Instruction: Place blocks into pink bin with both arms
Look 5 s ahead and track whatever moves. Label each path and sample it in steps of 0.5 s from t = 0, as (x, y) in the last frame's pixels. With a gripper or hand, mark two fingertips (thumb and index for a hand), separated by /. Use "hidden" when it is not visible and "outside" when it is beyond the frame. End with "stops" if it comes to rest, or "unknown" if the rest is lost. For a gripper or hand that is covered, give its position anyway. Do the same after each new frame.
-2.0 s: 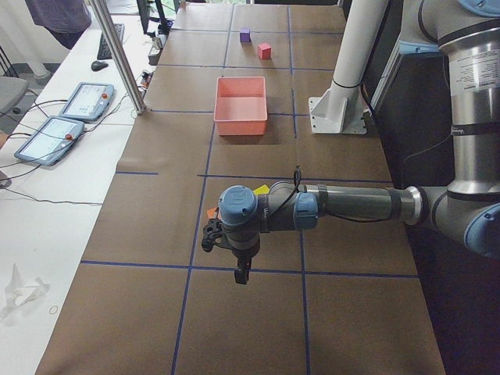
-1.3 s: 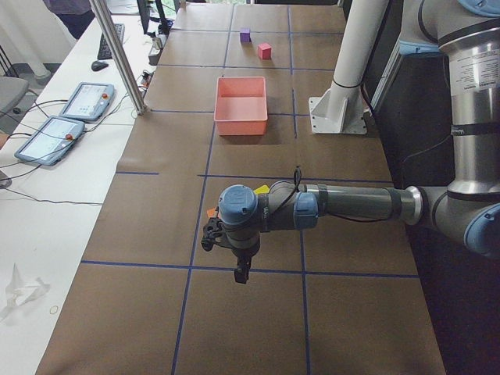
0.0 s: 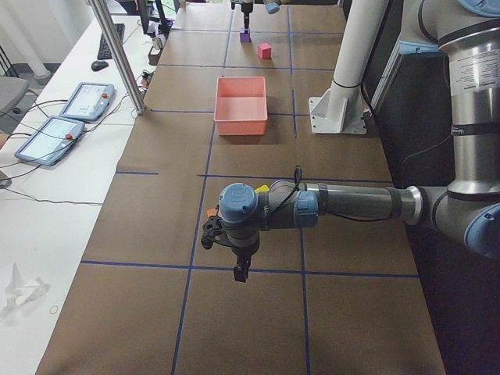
purple block: (245, 35) (245, 35) (240, 36) (234, 45) (227, 58) (240, 78) (245, 89) (246, 95) (248, 102) stops
robot's left gripper: (245, 276)/(252, 248) (245, 276)/(252, 248) (245, 276)/(252, 248) (244, 276)/(252, 248) (241, 272)/(249, 245) (221, 258)/(233, 232) (209, 242)/(223, 219) (216, 231)/(221, 208) (220, 226)/(216, 205) stops
robot's right gripper: (249, 35)/(248, 28) (250, 38)/(249, 31) (247, 40)/(247, 36) (237, 43)/(235, 39) (232, 63)/(232, 59) (243, 85)/(245, 80) (252, 95)/(254, 87) (245, 88)/(247, 78) (236, 77)/(238, 68) stops

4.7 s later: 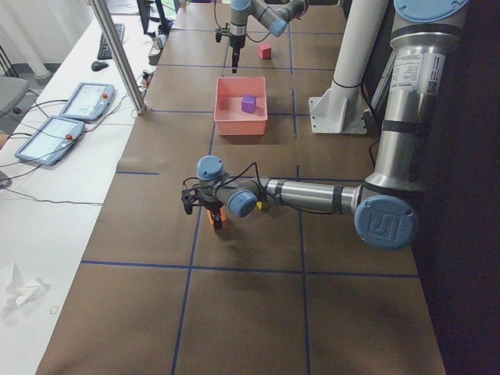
orange block: (217, 218) (217, 219) (212, 209) (206, 195) (213, 155) (220, 114) (223, 105) (224, 112) (224, 118) stops
green-handled grabber stick: hidden hidden hidden hidden hidden hidden hidden hidden (73, 7) (61, 13) (48, 19)
robot's left gripper: (218, 228)/(213, 208) (220, 228)/(217, 209) (223, 227)/(221, 211) (211, 203)/(210, 190) (202, 154)/(204, 142) (218, 120)/(221, 109) (230, 110)/(233, 97) (235, 111)/(239, 98) (235, 111)/(239, 98) (235, 111)/(239, 98) (235, 116)/(240, 103)
robot's right gripper: (236, 74)/(237, 65) (237, 75)/(238, 65) (237, 75)/(239, 66) (237, 74)/(238, 64) (241, 64)/(240, 54) (246, 49)/(243, 40) (253, 44)/(249, 36) (261, 47)/(256, 40) (268, 53)/(263, 46) (272, 58)/(268, 52) (268, 57)/(265, 52)

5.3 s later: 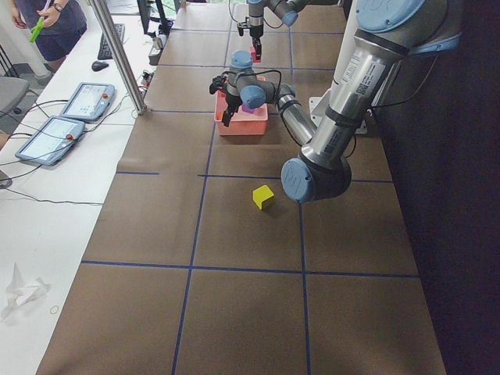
red block: (255, 54) (245, 70) (235, 87) (233, 93) (235, 93) stops
yellow block: (262, 197) (262, 197) (262, 197) (262, 197) (262, 197) (262, 198) (263, 198) (261, 193) (254, 178) (247, 163) (243, 139)
green-handled grabber stick: (40, 23) (28, 30) (16, 37) (19, 37) (29, 33) (40, 30) (45, 31) (47, 33) (49, 36) stops
hand on the left: (23, 21)/(26, 27) (20, 28)/(22, 35) (16, 36)/(18, 42) (23, 37)/(25, 43) (35, 35)/(36, 41) (47, 33)/(48, 39) (53, 34)/(52, 41) (54, 37)/(52, 44) stops
hand on the right: (40, 13)/(41, 23) (26, 17)/(27, 27) (12, 21)/(12, 31) (20, 22)/(21, 31) (38, 21)/(41, 29) (57, 21)/(61, 26) (61, 18)/(64, 24) (59, 15)/(62, 21) (58, 14)/(61, 20) (58, 14)/(61, 19) (56, 11)/(59, 16)
robot's left gripper: (226, 126)/(235, 113) (217, 160)/(230, 147) (225, 187)/(240, 173) (241, 193)/(258, 181) (254, 195)/(270, 183) (255, 196)/(272, 184) (257, 200)/(273, 188) (257, 203)/(273, 192) (262, 199)/(272, 191) (246, 178)/(256, 170) (232, 134)/(240, 125)
robot's right gripper: (260, 61)/(258, 55) (250, 70)/(251, 64) (244, 83)/(247, 75) (243, 85)/(247, 75) (243, 85)/(247, 75) (244, 84)/(248, 74) (245, 83)/(249, 73) (246, 83)/(249, 73) (246, 82)/(249, 72) (245, 75)/(248, 66) (246, 62)/(245, 53)

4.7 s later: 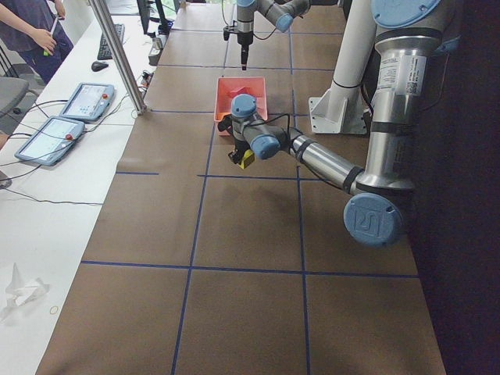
yellow block: (245, 158) (242, 129) (240, 100) (241, 98) (244, 108) (245, 115) stops
green-handled grabber stick: (51, 38) (44, 37) (37, 36) (32, 37) (27, 41) (24, 41) (24, 34) (27, 31) (33, 37) stops
hand on the left: (54, 39)/(53, 49) (51, 35)/(50, 45) (48, 31)/(46, 40) (43, 28)/(42, 37) (38, 26)/(36, 36) (36, 23)/(34, 34) (40, 20)/(36, 29) (43, 19)/(39, 27) stops
hand on the right: (58, 13)/(61, 19) (55, 10)/(59, 15) (53, 6)/(56, 11) outside outside outside outside (49, 2)/(53, 5) (50, 4)/(54, 7) stops
robot's left gripper: (239, 163)/(249, 155) (232, 120)/(239, 111) (238, 100)/(242, 91) (239, 103)/(244, 89) (232, 117)/(241, 104) (209, 149)/(223, 135) (204, 210)/(219, 190) (227, 263)/(238, 237) (238, 274)/(247, 246) (239, 283)/(249, 254) (239, 285)/(249, 257)
robot's right gripper: (246, 71)/(247, 62) (246, 58)/(244, 49) (247, 41)/(244, 33) (251, 27)/(247, 19) (258, 13)/(252, 6) (268, 1)/outside outside stops

